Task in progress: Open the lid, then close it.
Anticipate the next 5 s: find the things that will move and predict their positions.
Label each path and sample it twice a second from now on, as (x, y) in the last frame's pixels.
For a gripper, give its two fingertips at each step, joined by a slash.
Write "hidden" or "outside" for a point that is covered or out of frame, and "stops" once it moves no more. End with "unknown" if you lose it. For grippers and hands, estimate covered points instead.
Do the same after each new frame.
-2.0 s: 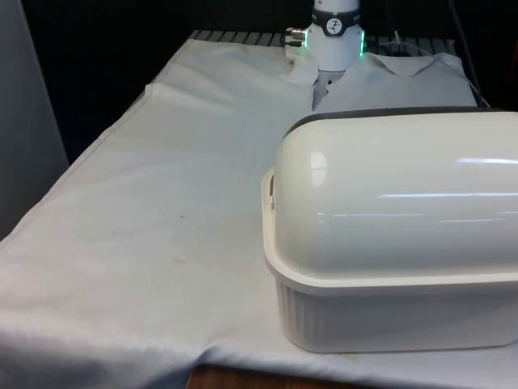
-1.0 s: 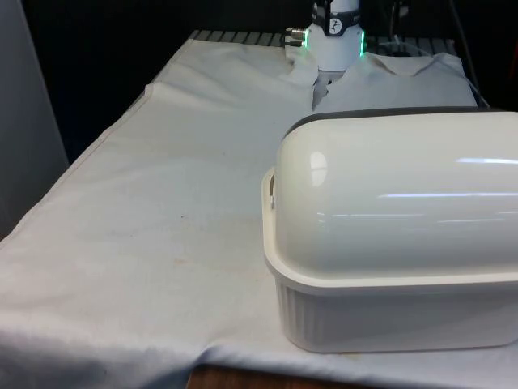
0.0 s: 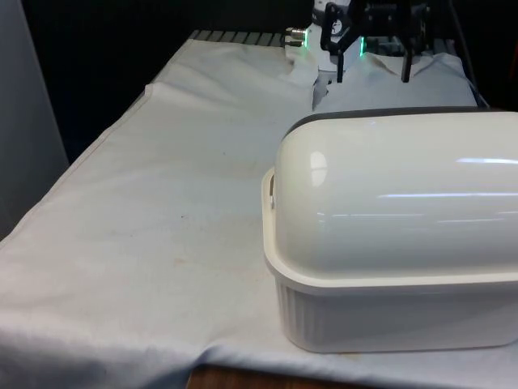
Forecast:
black two-finger gripper: (339, 81)/(405, 81) (346, 102)/(410, 102) (344, 127)/(407, 126) (339, 141)/(402, 140) (355, 149)/(389, 148) (370, 152)/(377, 152) (373, 152)/(380, 152) (376, 150)/(384, 150) (380, 151)/(387, 151) (382, 151)/(389, 151) (384, 151)/(391, 151)

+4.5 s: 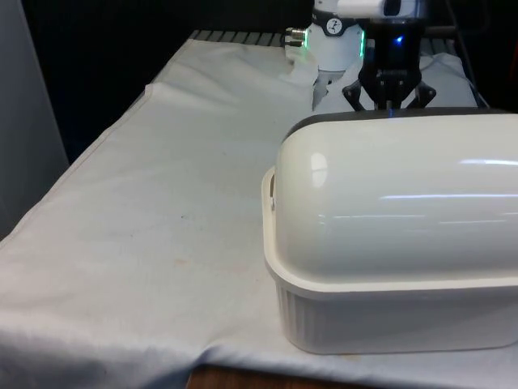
black two-finger gripper: (382, 151)/(389, 151) (384, 151)/(391, 151) (386, 151)/(393, 151) (388, 151)/(395, 151) (391, 136)/(398, 136) (395, 128)/(402, 128) (398, 121)/(406, 121) (402, 118)/(410, 118) (407, 106)/(415, 106) (415, 78)/(423, 78) (424, 41)/(433, 41)

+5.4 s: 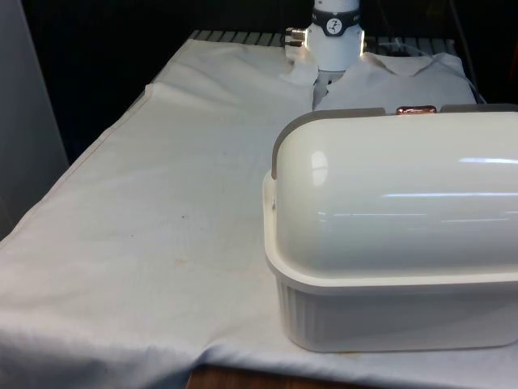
black two-finger gripper: (430, 15)/(439, 15) (427, 25)/(436, 25) (425, 38)/(434, 38) (422, 52)/(431, 52) (413, 54)/(447, 53) (403, 53)/(467, 52) (393, 53)/(487, 51) (423, 61)/(457, 60) (430, 79)/(440, 79) (424, 100)/(433, 100) (421, 108)/(430, 108)

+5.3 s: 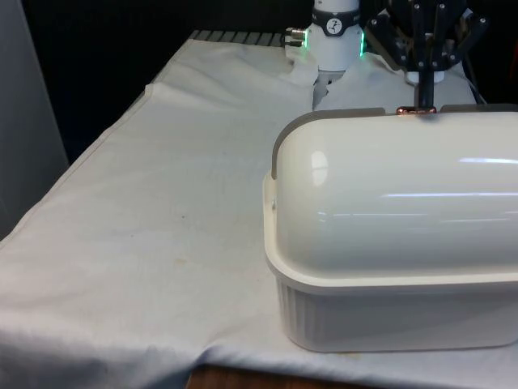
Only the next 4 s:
black two-finger gripper: (418, 112)/(428, 112) (417, 112)/(426, 112) (414, 113)/(423, 113) (408, 113)/(416, 113) (400, 113)/(408, 113) (395, 112)/(402, 112) (391, 110)/(398, 110) (385, 110)/(397, 110) (375, 113)/(401, 112)

